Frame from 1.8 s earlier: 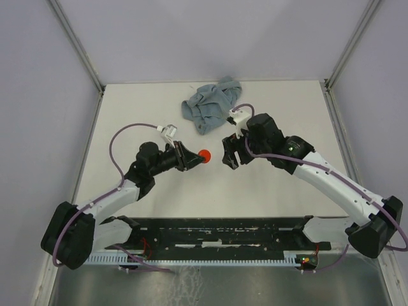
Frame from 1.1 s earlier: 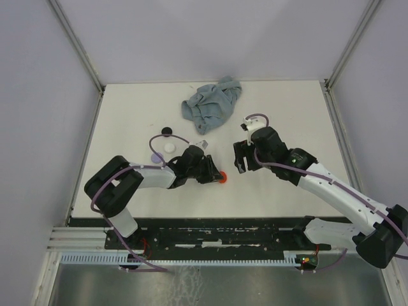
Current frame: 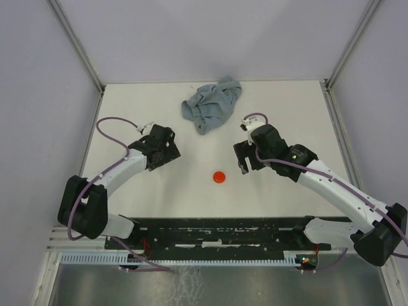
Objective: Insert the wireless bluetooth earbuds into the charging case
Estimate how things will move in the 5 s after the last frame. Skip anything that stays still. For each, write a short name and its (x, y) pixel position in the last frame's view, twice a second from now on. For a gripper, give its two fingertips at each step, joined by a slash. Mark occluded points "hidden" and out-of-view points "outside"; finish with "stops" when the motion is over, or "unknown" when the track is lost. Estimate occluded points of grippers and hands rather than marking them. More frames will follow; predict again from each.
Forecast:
purple charging case: hidden (157, 157) (157, 158) (157, 158) hidden hidden hidden (203, 146) (207, 150) (208, 146) (209, 143)
robot's left gripper: (159, 165)/(176, 156) (153, 162)/(166, 150) (153, 163)/(161, 154) (153, 162)/(160, 154) (158, 155)/(168, 149) (177, 142)/(188, 142) (192, 137)/(202, 145) (202, 139)/(210, 150) (207, 139)/(214, 151) (207, 137)/(215, 149) (201, 136)/(207, 148)
robot's right gripper: (240, 164)/(258, 155) (237, 165)/(255, 156) (237, 166)/(255, 156) (236, 167)/(254, 157) (232, 166)/(249, 156) (228, 155)/(244, 148) (215, 144)/(229, 139) (206, 143)/(216, 139) (204, 146)/(211, 143) (206, 144)/(209, 143) (211, 143)/(213, 141)

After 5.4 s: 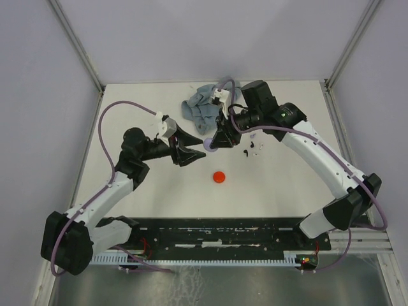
purple charging case: (210, 145) (208, 147) (208, 147) (208, 147) (208, 148) (208, 148) (208, 148) (208, 149) (210, 152) (205, 150) (202, 149)
robot's left gripper: (203, 142)/(206, 154) (208, 147)/(208, 155) (210, 149)/(210, 155) (212, 150)/(212, 153) (212, 150)/(212, 154) (212, 150)/(212, 155) (213, 150)/(213, 155) (211, 151)/(212, 155) (211, 156)/(211, 160) (206, 154)/(207, 158) (201, 151)/(202, 155)
robot's right gripper: (211, 145)/(212, 142) (210, 148)/(211, 144) (210, 148)/(210, 144) (211, 148)/(211, 144) (211, 149)/(211, 145) (211, 149)/(211, 145) (210, 149)/(211, 145) (211, 150)/(211, 144) (212, 144)/(213, 137) (221, 138)/(229, 126) (243, 154)/(254, 146)

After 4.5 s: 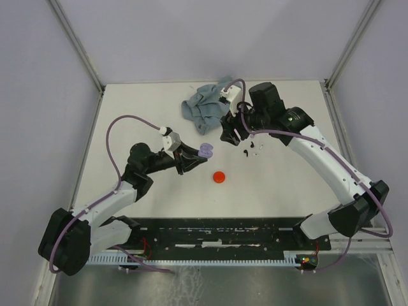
purple charging case: (205, 150) (202, 149) (199, 149) (199, 150) (199, 150) (199, 150) (199, 150) (200, 152) (200, 148) (198, 141) (196, 136)
purple earbud: (252, 136) hidden hidden (252, 136) (252, 136) (252, 136) (252, 136) hidden hidden hidden (202, 131)
robot's left gripper: (205, 154)/(207, 158) (201, 151)/(202, 155) (200, 152)/(201, 155) (199, 153)/(201, 157) (199, 153)/(201, 157) (199, 153)/(201, 157) (199, 153)/(201, 157) (200, 156)/(202, 160) (201, 151)/(202, 155) (199, 143)/(201, 147) (198, 138)/(200, 143)
robot's right gripper: (221, 138)/(229, 126) (243, 154)/(254, 146) (249, 144)/(260, 138) (246, 138)/(255, 132) (246, 141)/(252, 137) (248, 140)/(253, 138) (249, 141)/(253, 138) (250, 139)/(251, 139) (245, 128)/(247, 128) (227, 123)/(229, 123) (205, 129)/(206, 129)

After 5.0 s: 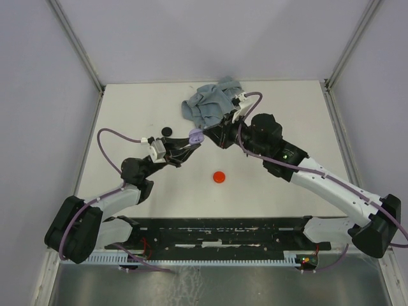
purple charging case: (196, 136) (194, 135) (193, 134) (193, 135) (193, 136) (192, 142) (192, 146) stops
purple earbud: (202, 131) (196, 133) (193, 135) (193, 137) (193, 138) (193, 143) (193, 148) stops
robot's left gripper: (198, 138)/(200, 143) (197, 137)/(199, 141) (197, 135)/(199, 139) (196, 137)/(198, 141) (196, 139)/(198, 142) (195, 143)/(198, 146) (193, 149)/(195, 152) stops
robot's right gripper: (205, 130)/(206, 129) (196, 131)/(198, 130) (194, 133)/(195, 132) (194, 134)/(201, 130) (195, 130)/(205, 124) (209, 127)/(221, 121) (241, 118)/(254, 115) (249, 115)/(258, 113) (247, 115)/(254, 113) (248, 121)/(255, 119) (249, 125)/(255, 123)

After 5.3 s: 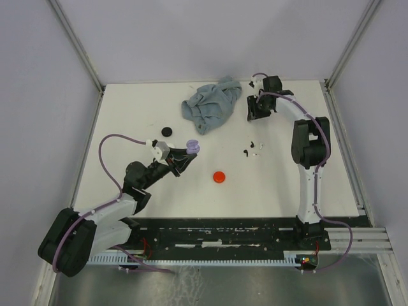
purple earbud: (249, 120) (249, 120) (249, 121) (246, 127) (235, 152) (238, 174) (241, 176) stops
robot's right gripper: (248, 120)/(255, 118) (245, 114)/(252, 114) (248, 120)/(252, 120) (248, 122)/(249, 122) (231, 149)/(231, 149) (236, 173)/(238, 172) (241, 176)/(247, 172) (245, 175)/(252, 170) (239, 168)/(248, 166) (239, 171)/(247, 171) (241, 173)/(245, 173)

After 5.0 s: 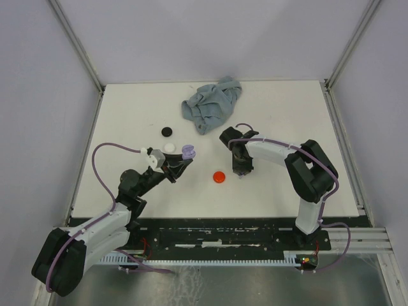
purple charging case: (188, 152) (192, 152) (196, 151) (198, 149) (197, 148) (197, 147) (197, 147) (203, 153) (207, 158) stops
purple earbud: (189, 154) (193, 154) (197, 153) (199, 151) hidden hidden hidden (206, 157) (208, 160) hidden hidden
purple earbud: (241, 175) hidden hidden hidden hidden hidden hidden (202, 157) (204, 161) hidden hidden
robot's left gripper: (189, 155)/(192, 158) (191, 155)/(194, 159) (197, 154)/(199, 157) (200, 150)/(202, 154) (200, 149)/(202, 153) (200, 148)/(202, 152) (200, 148)/(202, 152) (205, 157)/(206, 161) (210, 162)/(210, 167) (211, 162)/(211, 167) (209, 159)/(210, 161)
robot's right gripper: (241, 173)/(245, 173) (242, 169)/(245, 169) (226, 144)/(229, 143) (205, 138)/(207, 136) (196, 141)/(198, 139) (196, 144)/(198, 142) (193, 153)/(202, 142) (213, 158)/(220, 140) (208, 172)/(210, 151) (209, 173)/(209, 155) (213, 170)/(217, 153)

